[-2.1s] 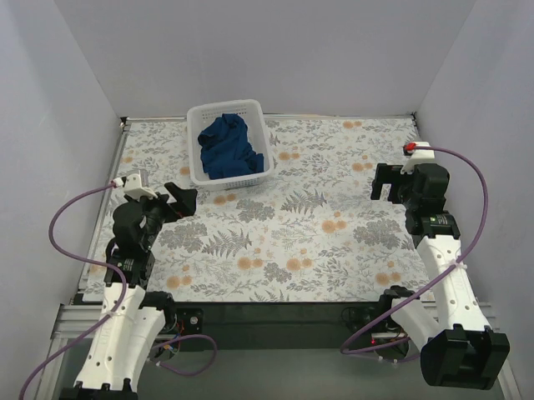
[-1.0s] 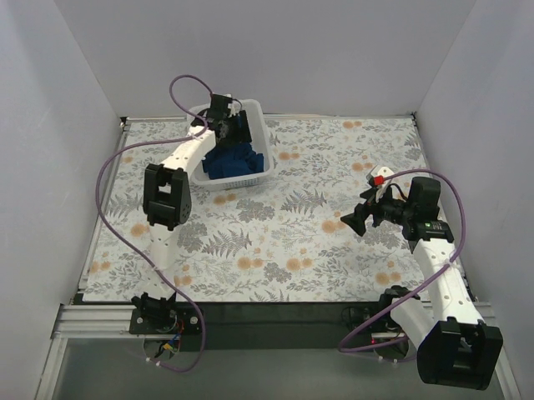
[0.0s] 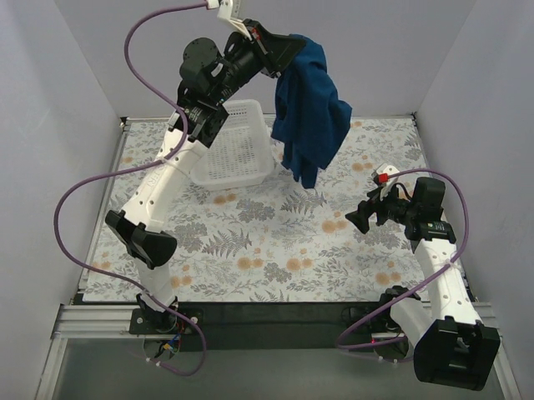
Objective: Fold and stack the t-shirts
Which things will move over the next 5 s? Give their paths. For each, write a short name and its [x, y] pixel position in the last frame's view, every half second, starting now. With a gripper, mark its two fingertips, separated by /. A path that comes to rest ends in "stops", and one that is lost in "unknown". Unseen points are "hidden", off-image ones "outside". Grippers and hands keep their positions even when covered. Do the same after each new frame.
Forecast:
dark blue printed t-shirt: [310, 110] [320, 158] [304, 187] [304, 187] [304, 187] [304, 187] [304, 187] [304, 187] [310, 188] [338, 203] [304, 185]
white plastic basket: [230, 144] [230, 144] [230, 144] [224, 144] [188, 148] [147, 156] [146, 149] stops
robot's left gripper: [303, 39]/[306, 39] [317, 92]/[319, 92] [271, 143]/[297, 146] [256, 147]/[275, 147] [221, 160]/[226, 161] [184, 164]/[189, 165] [174, 151]/[189, 153] [167, 151]/[197, 149] [207, 202]/[228, 198] [273, 196]/[290, 203] [238, 184]/[261, 197]
robot's right gripper: [346, 214]/[367, 194] [353, 209]/[376, 191] [354, 210]/[377, 192] [353, 210]/[376, 193] [353, 210]/[376, 193] [352, 210]/[375, 193] [349, 213]/[369, 195] [311, 186]/[323, 170] [328, 156]/[329, 155] [367, 190]/[368, 188] [299, 147]/[300, 145]

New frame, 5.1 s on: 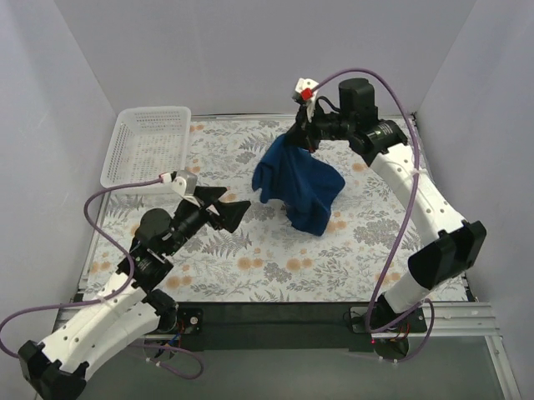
dark blue printed t-shirt: [299, 182] [272, 173] [270, 178] [269, 182] [267, 186] [265, 191] [283, 187] [301, 182] [306, 181] [312, 195] [312, 203]
robot's left gripper: [227, 188]/[251, 201] [226, 197]/[254, 204] [241, 188]/[265, 204] [207, 189]/[235, 199] [226, 224]/[250, 223] [229, 231]/[248, 225] [221, 242]/[239, 235] [229, 243]/[249, 237] [259, 227]/[279, 221] [287, 215]/[289, 214] [259, 251]/[261, 251]
robot's right gripper: [281, 139]/[282, 138] [289, 132]/[290, 131] [313, 122]/[313, 120] [250, 122]/[262, 109] [305, 173]/[320, 154] [278, 227]/[285, 209] [274, 208]/[274, 207] [317, 163]/[318, 162] [343, 145]/[345, 144] [348, 144]/[349, 143] [367, 136]/[369, 135]

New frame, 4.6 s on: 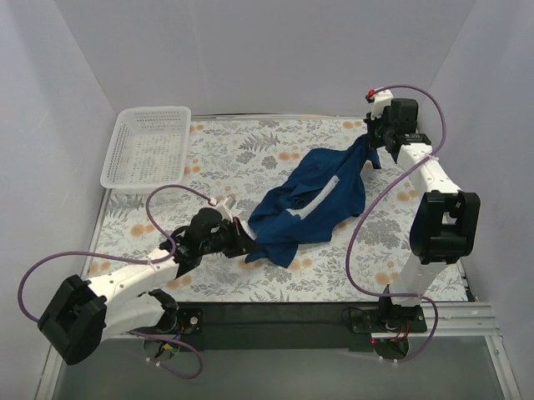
dark blue printed t-shirt: [315, 200] [310, 204] [307, 210] [305, 212] [303, 203] [300, 195] stops
robot's left gripper: [260, 249]/[262, 248] [257, 245]/[266, 244] [272, 192]/[291, 199] [293, 195]/[311, 204] [273, 186]/[275, 186] [193, 185]/[196, 184] [202, 156]/[218, 150] [278, 166]/[293, 166] [274, 163]/[277, 163] [274, 164]/[284, 165] [249, 169]/[252, 169]
robot's right gripper: [367, 136]/[369, 135] [354, 132]/[362, 128] [358, 170]/[374, 165] [351, 205]/[363, 206] [367, 199]/[369, 199] [388, 182]/[389, 181] [384, 186]/[392, 183] [376, 189]/[383, 187] [377, 192]/[381, 191] [375, 192]/[382, 191] [383, 184]/[384, 184]

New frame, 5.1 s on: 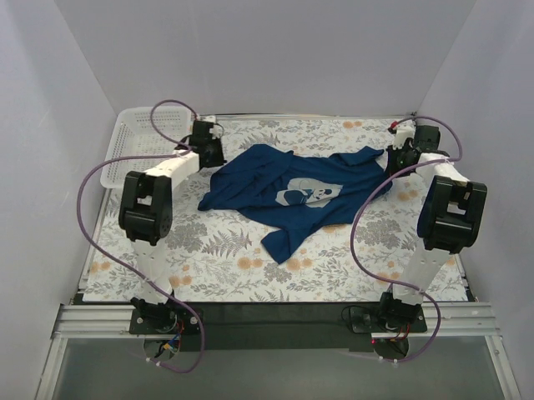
dark blue printed t-shirt: [299, 193] [299, 193] [299, 193] [301, 194] [302, 195] [303, 195] [304, 196] [319, 205] [323, 207] stops
robot's left gripper: [222, 162]/[225, 162] [245, 166]/[258, 165] [263, 177]/[276, 178] [265, 183]/[267, 184] [240, 189]/[243, 189] [226, 175]/[240, 171] [223, 237]/[238, 229] [220, 226]/[236, 218] [242, 233]/[258, 231] [250, 244]/[268, 243] [260, 238]/[263, 238]
robot's right gripper: [386, 173]/[387, 173] [377, 179]/[395, 174] [346, 217]/[360, 214] [351, 220]/[352, 220] [401, 210]/[405, 209] [357, 220]/[370, 208] [338, 234]/[347, 230] [366, 225]/[367, 224] [394, 240]/[409, 232] [381, 257]/[393, 251] [383, 251]/[384, 250]

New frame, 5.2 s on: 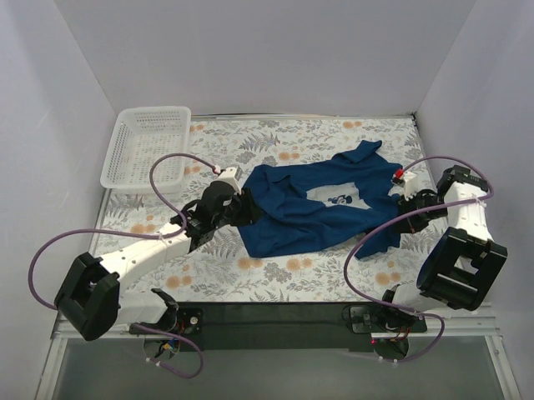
dark blue printed t-shirt: [324, 205] [324, 205] [324, 205] [303, 175] [303, 176] [304, 179] [304, 182] [307, 210] [306, 214] stops
robot's left gripper: [252, 213]/[263, 213] [258, 230]/[268, 230] [263, 229]/[266, 229] [220, 150]/[222, 149] [209, 65]/[211, 64] [193, 16]/[195, 16] [215, 174]/[217, 173] [216, 229]/[217, 228] [198, 215]/[211, 207] [204, 204]/[221, 194] [204, 194]/[221, 185]
robot's right gripper: [393, 231]/[394, 230] [388, 238]/[389, 237] [389, 237]/[390, 236] [392, 184]/[393, 183] [398, 88]/[399, 86] [448, 11]/[450, 10] [372, 191]/[373, 189] [369, 256]/[369, 255] [369, 219]/[379, 195] [354, 163]/[373, 159] [358, 154]/[374, 154]

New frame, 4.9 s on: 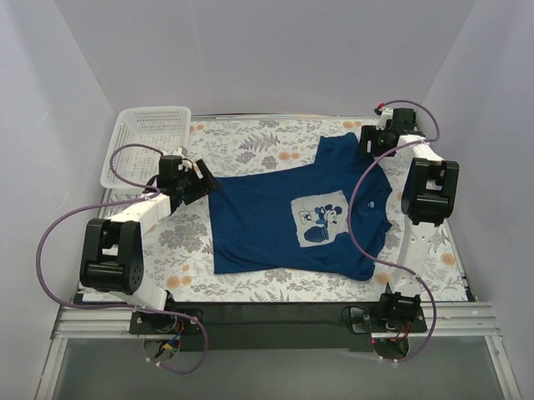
robot's left gripper: [204, 194]/[221, 185] [203, 206]/[220, 198] [204, 211]/[220, 203] [203, 211]/[219, 203] [203, 211]/[219, 203] [203, 211]/[220, 203] [203, 211]/[220, 203] [203, 211]/[220, 203] [203, 211]/[220, 204] [204, 192]/[220, 184] [212, 179]/[222, 175]
robot's right gripper: [358, 154]/[374, 154] [367, 185]/[368, 185] [370, 197]/[389, 191] [374, 181]/[390, 180] [377, 176]/[390, 176] [382, 175]/[395, 177] [382, 174]/[391, 177] [382, 177]/[387, 179] [379, 174]/[380, 174] [381, 151]/[382, 152] [379, 155]/[379, 155]

